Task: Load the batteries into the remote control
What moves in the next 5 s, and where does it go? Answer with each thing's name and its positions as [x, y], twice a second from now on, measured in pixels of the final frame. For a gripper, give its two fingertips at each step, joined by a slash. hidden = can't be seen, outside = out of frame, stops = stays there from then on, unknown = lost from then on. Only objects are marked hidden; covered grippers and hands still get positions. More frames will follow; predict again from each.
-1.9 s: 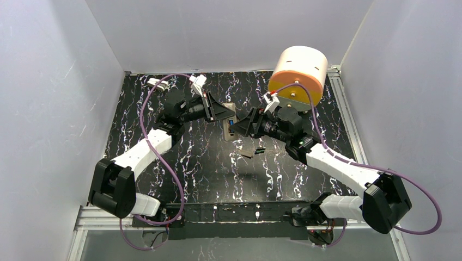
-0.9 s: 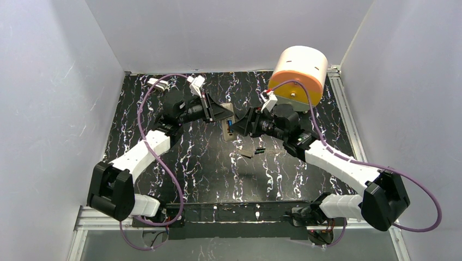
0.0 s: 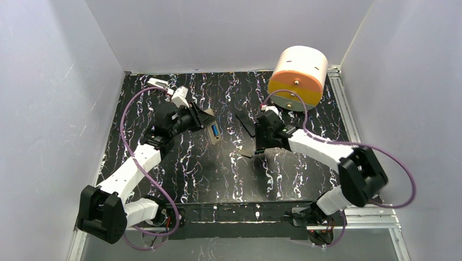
small black and green battery: [259, 152] [259, 152] [259, 153] [262, 158] [266, 169] stops
robot's right gripper: [258, 144]/[269, 143] [256, 145]/[269, 145] [256, 149]/[264, 144] [258, 148]/[263, 143] [258, 148]/[265, 142] [266, 165]/[279, 163] [268, 169]/[281, 170] [268, 161]/[275, 165] [265, 169]/[272, 174] stops

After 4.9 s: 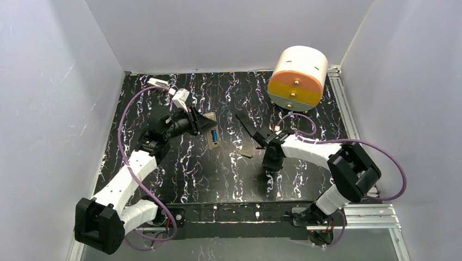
grey and white remote control: [212, 130] [212, 130] [224, 134] [238, 136] [243, 136] [244, 136] [244, 136] [245, 135] [244, 127] [243, 118] [243, 117]
small black and blue battery: [214, 136] [214, 136] [225, 138] [239, 140] [244, 139] hidden hidden hidden hidden [246, 119] [246, 119]
small black and green battery: [268, 172] [268, 171] [260, 150] [252, 145] [245, 141] [243, 140] [243, 140] [244, 139] [245, 132] [244, 121] [244, 120]
robot's left gripper: [215, 122]/[217, 122] [215, 122]/[217, 122] [226, 127]/[227, 126] [241, 129]/[242, 128] [246, 128]/[247, 127] [247, 129]/[248, 127] [246, 128]/[247, 127] [247, 128]/[248, 126] [246, 121]/[246, 119] [244, 111]/[244, 108] [245, 110]/[244, 107]
robot's right gripper: [268, 168]/[272, 170] [269, 167]/[270, 167] [260, 145]/[261, 145] [247, 142]/[248, 142] [244, 142]/[245, 142] [243, 141]/[245, 141] [242, 140]/[246, 140] [242, 136]/[249, 136] [246, 125]/[260, 129] [247, 117]/[257, 126] [245, 117]/[250, 124]

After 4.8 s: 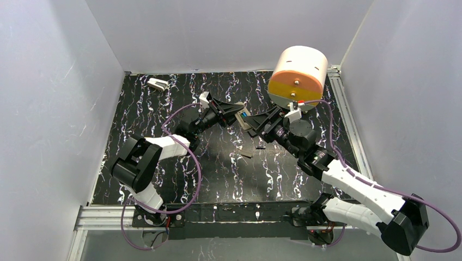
grey and white remote control: [243, 117] [243, 117] [242, 117] [241, 117] [241, 121] [240, 124] [237, 128] [234, 131] [232, 136] [231, 143] [224, 137]
small black and blue battery: [246, 119] [246, 118] [245, 118] [243, 118] [244, 125] hidden [238, 133] [236, 136] [233, 142] [233, 147] [227, 140]
small black and green battery: [244, 120] [244, 120] [242, 119] [241, 120] [242, 126] hidden [235, 133] [233, 137] [231, 142] [231, 149] [225, 141]
robot's left gripper: [245, 110]/[244, 107] [245, 110]/[244, 108] [244, 109]/[243, 107] [241, 107]/[241, 106] [243, 112]/[244, 111] [245, 117]/[245, 116] [243, 121]/[243, 121] [240, 119]/[240, 120] [231, 124]/[231, 124] [229, 134]/[229, 134] [221, 127]/[221, 127]
robot's right gripper: [245, 117]/[251, 125] [246, 119]/[250, 124] [245, 120]/[247, 124] [243, 122]/[248, 128] [248, 120]/[257, 125] [233, 127]/[246, 123] [227, 142]/[231, 137] [227, 140]/[228, 138] [228, 152]/[228, 149] [229, 158]/[229, 155] [231, 148]/[237, 139]

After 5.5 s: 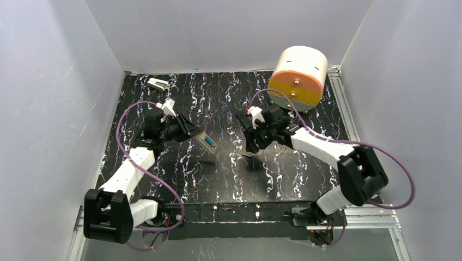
grey and white remote control: [206, 141] [204, 142] [203, 143] [203, 143] [204, 142] [207, 141] [217, 143] [221, 145] stops
small black and blue battery: [210, 142] [208, 144] [207, 144] [207, 144] [208, 143] [212, 142] [221, 144] hidden hidden hidden hidden
small black and green battery: [209, 143] [207, 145] [206, 146] [206, 146] [207, 145] [210, 144] [220, 145] hidden hidden hidden hidden
grey battery cover: [246, 154] [246, 154] hidden hidden hidden hidden hidden [226, 148] stops
robot's left gripper: [200, 131]/[202, 130] [198, 134]/[200, 132] [198, 133]/[200, 132] [198, 133]/[199, 132] [198, 133]/[200, 132] [202, 132]/[203, 130] [214, 138]/[215, 136] [217, 135]/[218, 134] stops
robot's right gripper: [246, 149]/[256, 142] [247, 155]/[254, 147] [248, 158]/[253, 152] [246, 157]/[250, 151] [246, 158]/[249, 153] [246, 154]/[249, 149] [235, 145]/[239, 141] [229, 152]/[232, 148] stops

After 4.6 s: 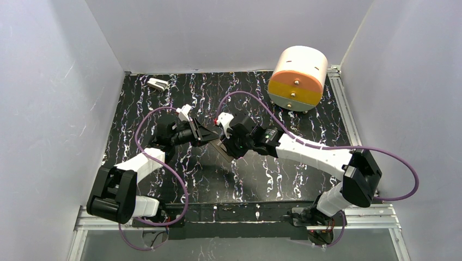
grey and white remote control: [221, 146] [221, 146] [220, 146] [221, 145] [223, 144] [225, 141] [228, 132] [229, 120] stops
grey battery cover: [224, 149] [224, 149] hidden hidden [227, 147] [229, 144] [231, 135] [232, 123] [233, 120] [233, 121] [233, 125]
robot's left gripper: [218, 138]/[219, 137] [218, 138]/[219, 137] [219, 139]/[220, 137] [220, 138]/[221, 137] [222, 136]/[222, 135] [222, 134]/[223, 132] [223, 121]/[224, 119] [224, 111]/[224, 108] stops
robot's right gripper: [228, 154]/[232, 149] [226, 154]/[230, 150] [227, 155]/[231, 151] [226, 156]/[232, 151] [223, 156]/[234, 146] [220, 146]/[236, 137] [245, 124]/[259, 129] [239, 119]/[246, 127] [238, 119]/[241, 126] [236, 120]/[238, 125] [237, 120]/[241, 127]

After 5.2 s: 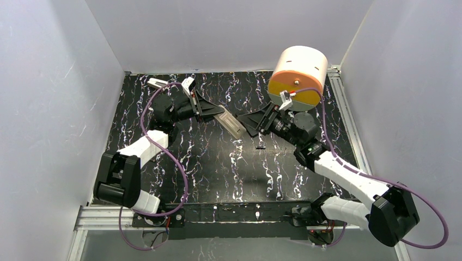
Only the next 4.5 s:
grey and white remote control: [230, 123] [228, 126] [227, 130] [229, 129] [236, 126] hidden hidden hidden [227, 141] [227, 141]
grey battery cover: [233, 126] [232, 131] [230, 135] [231, 134] [238, 132] hidden hidden hidden hidden hidden
robot's left gripper: [225, 112]/[224, 111] [224, 118]/[224, 117] [224, 121]/[224, 120] [225, 119]/[224, 117] [208, 122]/[215, 116] [187, 135]/[201, 128] [184, 137]/[198, 131] [182, 137]/[197, 130] [174, 133]/[192, 125] [170, 127]/[189, 121]
robot's right gripper: [238, 117]/[244, 120] [229, 133]/[233, 130] [227, 134]/[229, 133] [226, 133]/[227, 132] [235, 128]/[239, 128] [236, 133]/[241, 132] [235, 134]/[240, 131] [232, 140]/[236, 136] [225, 146]/[235, 139] [234, 132]/[250, 125]

